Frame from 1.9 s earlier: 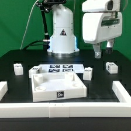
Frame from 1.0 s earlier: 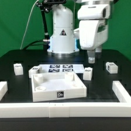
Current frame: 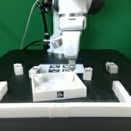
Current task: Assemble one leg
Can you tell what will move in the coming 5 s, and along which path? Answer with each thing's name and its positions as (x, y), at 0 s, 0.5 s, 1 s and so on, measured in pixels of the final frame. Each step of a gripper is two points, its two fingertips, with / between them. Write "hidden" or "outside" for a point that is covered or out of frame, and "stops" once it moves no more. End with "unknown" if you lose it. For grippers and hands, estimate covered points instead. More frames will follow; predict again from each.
white square tabletop: (58, 86) (58, 86) (58, 86) (58, 86) (57, 86) (55, 86) (59, 87) (69, 89) (77, 91) (80, 92) (92, 95)
gripper: (72, 69)/(73, 65) (62, 71)/(60, 67) (61, 74)/(59, 69) (58, 81)/(57, 75) (57, 79)/(57, 77) (57, 78)/(57, 77) (62, 78)/(62, 78) (74, 81)/(74, 80) (83, 82)/(83, 81) (84, 83)/(84, 82) (93, 86)/(93, 85)

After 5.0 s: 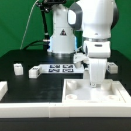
gripper: (93, 86)/(93, 85) (93, 87)/(93, 84) (94, 90)/(92, 82) (94, 87)/(92, 79) (94, 72)/(94, 66) (90, 70)/(98, 66) (95, 67)/(111, 65) (98, 66)/(115, 65) (105, 64)/(121, 63) (103, 65)/(119, 64) (103, 66)/(118, 63)

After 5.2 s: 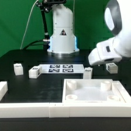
white table leg with tags: (112, 68) (112, 66) (110, 66) (108, 66) (106, 66) (105, 66) (105, 66) (105, 63) (105, 60) (107, 60) (110, 61)
gripper: (102, 65)/(117, 63) (103, 66)/(118, 65) (102, 66)/(116, 65) (103, 67)/(117, 66) (101, 67)/(115, 66) (101, 67)/(113, 66) (104, 66)/(110, 66) (104, 66)/(110, 66) (103, 57)/(110, 57) (104, 60)/(111, 59) (106, 59)/(113, 58)

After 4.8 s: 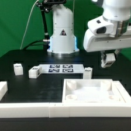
white table leg with tags: (108, 61) (113, 61) (113, 62) (111, 63) (110, 65) (114, 71) (116, 79) (116, 84) (116, 87) (116, 87) (115, 86)
gripper: (106, 58)/(113, 57) (109, 58)/(116, 56) (110, 57)/(117, 56) (105, 57)/(114, 56) (105, 58)/(114, 57) (109, 65)/(119, 63) (110, 73)/(120, 71) (110, 75)/(120, 73) (110, 80)/(121, 78) (108, 81)/(123, 78) (104, 81)/(126, 78)

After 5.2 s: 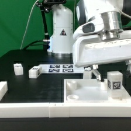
gripper: (104, 81)/(127, 78) (104, 80)/(127, 76) (105, 79)/(128, 75) (106, 81)/(127, 77) (110, 80)/(121, 78) (109, 80)/(120, 80) (111, 79)/(120, 82) (109, 77)/(124, 83) (105, 79)/(130, 82) (107, 81)/outside (107, 84)/(126, 80)

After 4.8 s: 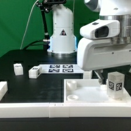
gripper: (106, 84)/(128, 80) (112, 83)/(121, 81) (111, 83)/(122, 82) (109, 82)/(120, 84) (109, 81)/(116, 85) (106, 80)/(120, 87) (105, 80)/(129, 84) (108, 82)/outside (108, 84)/(130, 80) (113, 83)/(123, 82) (110, 84)/(122, 83)

